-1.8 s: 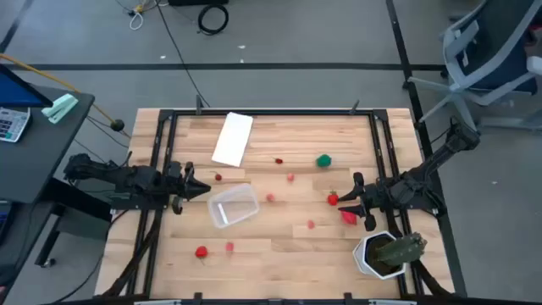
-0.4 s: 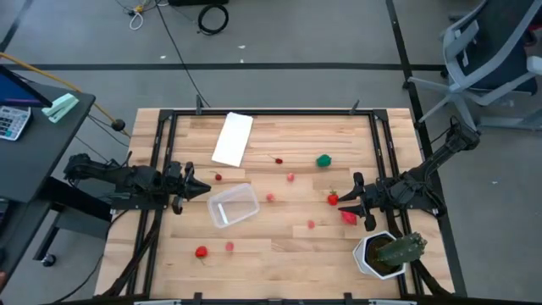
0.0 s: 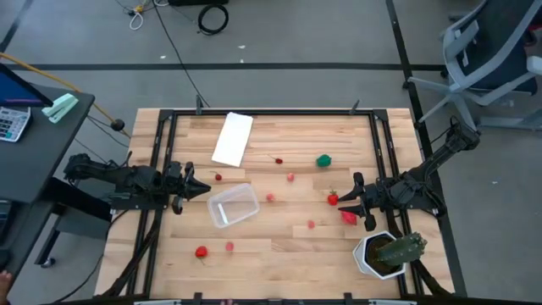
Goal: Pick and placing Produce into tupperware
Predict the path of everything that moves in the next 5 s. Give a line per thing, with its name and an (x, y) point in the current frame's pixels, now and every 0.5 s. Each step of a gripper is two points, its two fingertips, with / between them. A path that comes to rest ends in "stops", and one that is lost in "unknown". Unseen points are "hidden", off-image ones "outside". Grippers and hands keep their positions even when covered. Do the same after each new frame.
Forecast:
robot's right gripper: (338, 209)/(336, 201) (338, 209)/(336, 201) (338, 209)/(336, 201) (338, 209)/(336, 201) (338, 209)/(336, 201) (338, 209)/(336, 201) (338, 208)/(336, 201) (342, 202)/(340, 194) (342, 195)/(341, 186) stops

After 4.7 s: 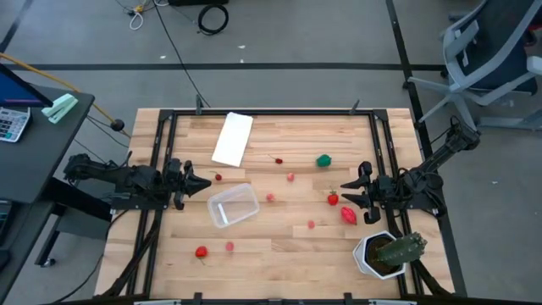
robot's left gripper: (211, 183)/(210, 185) (211, 184)/(211, 185) (211, 184)/(211, 185) (211, 183)/(210, 185) (211, 184)/(211, 185) (211, 184)/(211, 185) (211, 181)/(210, 182) (204, 170)/(203, 171) (195, 167)/(195, 173) (190, 169)/(191, 178) (203, 174)/(204, 183)
robot's right gripper: (342, 195)/(341, 187) (342, 195)/(341, 187) (342, 195)/(341, 187) (342, 195)/(341, 187) (342, 195)/(341, 187) (342, 195)/(341, 187) (349, 190)/(347, 182) (348, 182)/(347, 171) (315, 186)/(316, 176) (292, 193)/(295, 184) (284, 183)/(287, 175)

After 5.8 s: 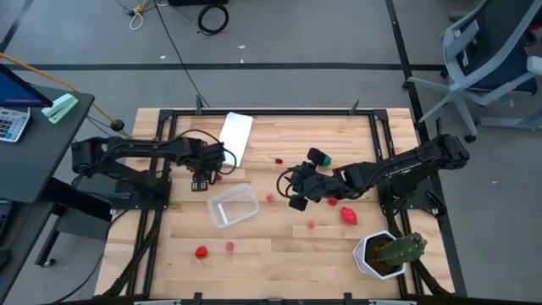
dark red cherry: (218, 177) (218, 177) hidden hidden hidden hidden hidden hidden hidden (231, 213) (231, 213)
robot's left gripper: (206, 167)/(206, 175) (208, 170)/(208, 178) (210, 168)/(209, 176) (211, 171)/(211, 171) (206, 161)/(206, 161) (227, 184)/(227, 184) (223, 201)/(223, 202) (227, 204)/(227, 209) (235, 195)/(235, 204) (241, 137)/(242, 148) (230, 111)/(233, 121)
robot's right gripper: (285, 177)/(288, 169) (285, 177)/(288, 169) (285, 177)/(288, 169) (285, 177)/(288, 169) (285, 177)/(289, 170) (286, 177)/(290, 170) (289, 178)/(293, 170) (289, 178)/(293, 170) (287, 169)/(290, 162) (276, 166)/(278, 159) (265, 155)/(268, 149)

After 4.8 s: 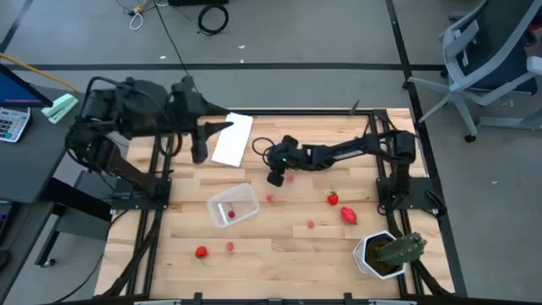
robot's left gripper: (231, 113)/(234, 123) (232, 111)/(234, 120) (233, 111)/(235, 120) (233, 111)/(235, 120) (233, 111)/(235, 120) (236, 106)/(239, 114) (245, 104)/(248, 112) (245, 106)/(248, 114) (244, 106)/(247, 114) (240, 110)/(243, 118) (241, 110)/(244, 118)
robot's right gripper: (267, 162)/(269, 156) (268, 159)/(271, 153) (270, 156)/(273, 150) (269, 157)/(272, 152) (259, 161)/(259, 161) (237, 189)/(237, 189) (221, 199)/(221, 199) (229, 201)/(229, 200) (229, 201)/(231, 192) (269, 205)/(270, 196) (287, 180)/(290, 173)

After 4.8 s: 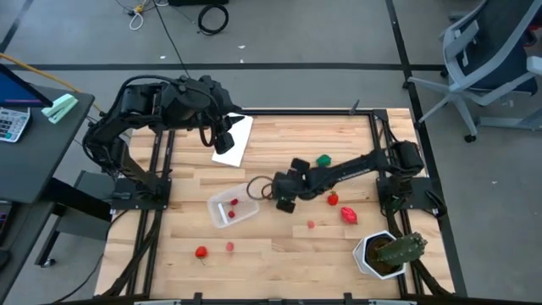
robot's right gripper: (282, 187)/(285, 179) (288, 180)/(291, 172) (288, 181)/(292, 174) (280, 178)/(282, 175) (240, 190)/(241, 185) (241, 206)/(242, 201) (242, 200)/(245, 190) (269, 205)/(271, 195) (270, 200)/(272, 189) (258, 194)/(260, 183) (254, 195)/(254, 184)

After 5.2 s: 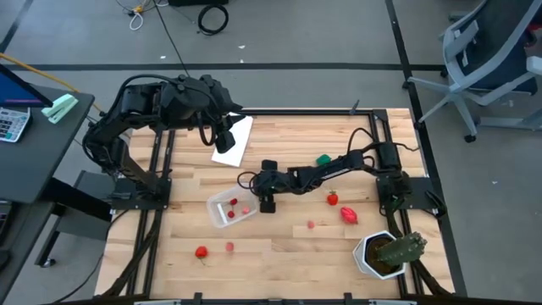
robot's left gripper: (242, 109)/(245, 117) (242, 109)/(245, 117) (242, 109)/(245, 117) (240, 110)/(243, 118) (240, 111)/(243, 118) (241, 110)/(244, 118) (236, 114)/(239, 122) (235, 115)/(238, 122) stops
robot's right gripper: (252, 194)/(253, 183) (251, 196)/(252, 185) (251, 196)/(252, 186) (257, 178)/(258, 174) (235, 194)/(236, 188) (230, 205)/(231, 194) (261, 196)/(262, 184) (303, 181)/(303, 167) (326, 173)/(323, 160) (325, 169)/(322, 156) (323, 169)/(321, 156)

